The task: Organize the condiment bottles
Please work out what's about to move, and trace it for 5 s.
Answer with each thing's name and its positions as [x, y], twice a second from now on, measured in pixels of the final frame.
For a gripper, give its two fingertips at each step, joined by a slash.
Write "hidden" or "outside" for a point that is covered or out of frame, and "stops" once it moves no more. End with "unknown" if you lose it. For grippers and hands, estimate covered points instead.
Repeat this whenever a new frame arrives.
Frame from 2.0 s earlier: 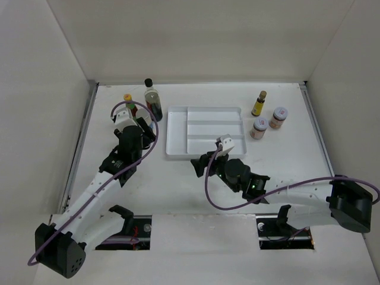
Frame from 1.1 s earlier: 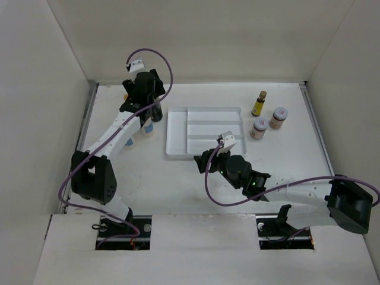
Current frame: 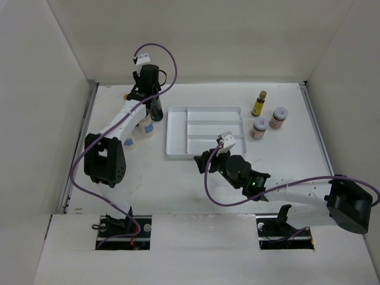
tall dark sauce bottle with black cap: [153, 101] [158, 95] [170, 94] [176, 97] [177, 100] stops
red sauce bottle with yellow cap: [132, 110] [132, 110] [132, 110] [132, 110] [132, 110] [132, 110] [132, 110] [132, 110] [132, 109] [139, 105] [162, 105]
robot's left gripper: [146, 85]/[152, 83] [149, 78]/[156, 76] [164, 75]/[171, 74] [172, 82]/[179, 82] [167, 83]/[184, 81] [119, 70]/[137, 63] [124, 98]/[137, 92] [125, 98]/[135, 94] [127, 98]/[133, 95] [125, 85]/[131, 82] [148, 78]/[156, 75]
robot's right gripper: [194, 156]/[209, 150] [195, 156]/[209, 149] [197, 153]/[212, 148] [200, 152]/[214, 147] [201, 151]/[216, 145] [205, 149]/[220, 144] stops

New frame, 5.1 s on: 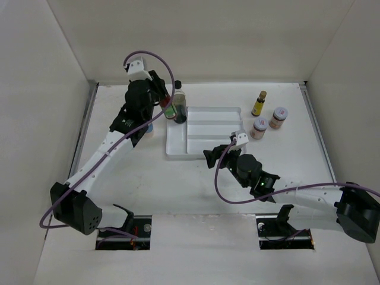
red sauce bottle with yellow cap: [167, 105] [175, 125] [178, 130] stops
white shaker with blue label: [145, 122] [145, 122] [145, 122] [145, 122] hidden hidden hidden [151, 110] [184, 103] [206, 103] hidden
robot's left gripper: [154, 82]/[162, 80] [168, 110]/[175, 109] [171, 120]/[182, 119] [162, 117]/[180, 115] [139, 113]/[156, 107] [134, 116]/[151, 109] [137, 115]/[148, 111] [128, 99]/[142, 93] [169, 85]/[185, 83] [197, 86]/[211, 87] [193, 91]/[205, 90]
robot's right gripper: [204, 150]/[220, 145] [205, 148]/[221, 143] [205, 148]/[221, 143] [205, 148]/[221, 143] [206, 148]/[221, 143] [206, 148]/[221, 143] [205, 148]/[221, 144] [206, 148]/[221, 143] [211, 146]/[226, 143] [227, 138]/[242, 139] [227, 138]/[242, 139]

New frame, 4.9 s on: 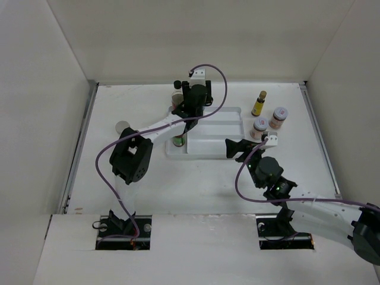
white shaker with blue label: [126, 135] [126, 135] [126, 135] [126, 135] [126, 135] hidden hidden hidden [165, 88] [220, 89] [232, 101]
robot's left gripper: [193, 90]/[205, 90] [194, 93]/[206, 93] [193, 99]/[210, 98] [192, 80]/[214, 79] [114, 119]/[135, 108] [116, 132]/[134, 123] [116, 128]/[127, 122] [114, 127]/[125, 121] [148, 63]/[163, 58] [219, 68]/[233, 68] [225, 82]/[236, 83]
robot's right gripper: [227, 138]/[242, 139] [227, 138]/[242, 139] [227, 138]/[242, 139] [232, 139]/[237, 139] [219, 145]/[233, 144] [236, 138]/[249, 139] [233, 140]/[247, 141] [233, 139]/[247, 141] [243, 138]/[255, 141] [260, 135]/[269, 141] [262, 136]/[271, 144]

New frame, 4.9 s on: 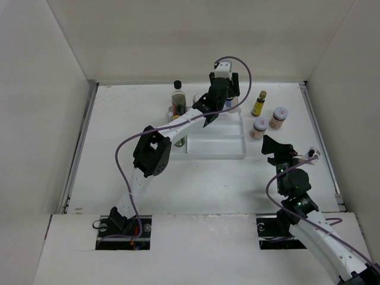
white shaker with blue label: [232, 100] [233, 105] [235, 106] stops
short jar with white lid: [259, 128] [259, 128] [259, 128] [259, 128] [259, 128] [259, 128] [259, 128] [259, 128] [259, 128] [236, 125] [203, 123]
robot's left gripper: [225, 82]/[237, 82] [227, 89]/[238, 90] [227, 92]/[243, 93] [226, 89]/[246, 92] [192, 71]/[217, 70] [119, 140]/[136, 126] [130, 154]/[145, 139] [131, 153]/[145, 138] [132, 151]/[146, 136] [134, 150]/[148, 136] [134, 149]/[148, 135]
robot's right gripper: [265, 135]/[273, 143] [259, 137]/[268, 144] [259, 137]/[268, 145] [259, 137]/[268, 145] [259, 142]/[261, 143] [244, 131]/[257, 137] [251, 122]/[269, 129] [252, 123]/[269, 130] [257, 121]/[270, 126] [229, 118]/[243, 120] [195, 118]/[208, 117]

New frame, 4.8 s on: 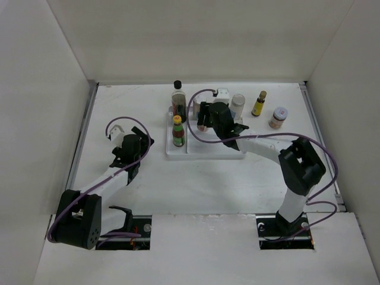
short jar with white lid: [278, 118] [278, 118] hidden hidden [278, 118] [277, 118] [271, 122] [247, 122] [236, 124] stops
robot's right gripper: [199, 114]/[213, 114] [193, 118]/[206, 117] [191, 119]/[208, 117] [236, 103]/[254, 108] [279, 106]/[296, 115] [274, 109]/[289, 116] [271, 115]/[284, 120] [243, 113]/[257, 116] [231, 118]/[244, 120] [230, 113]/[246, 116] [257, 87]/[273, 93]

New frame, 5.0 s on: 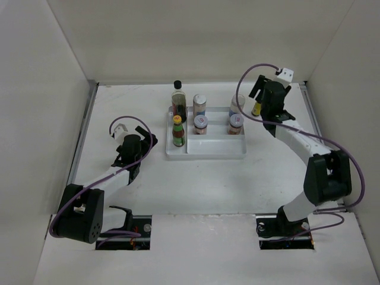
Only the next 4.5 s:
small bottle with yellow label: [259, 104] [259, 104] [259, 104] [258, 105] [241, 110] [222, 125] [215, 137] stops
robot's right gripper: [257, 87]/[273, 93] [255, 92]/[269, 96] [259, 96]/[265, 97] [260, 99]/[266, 100] [253, 96]/[260, 97] [213, 118]/[220, 117] [214, 131]/[220, 130] [209, 127]/[228, 125] [249, 121]/[267, 129] unknown

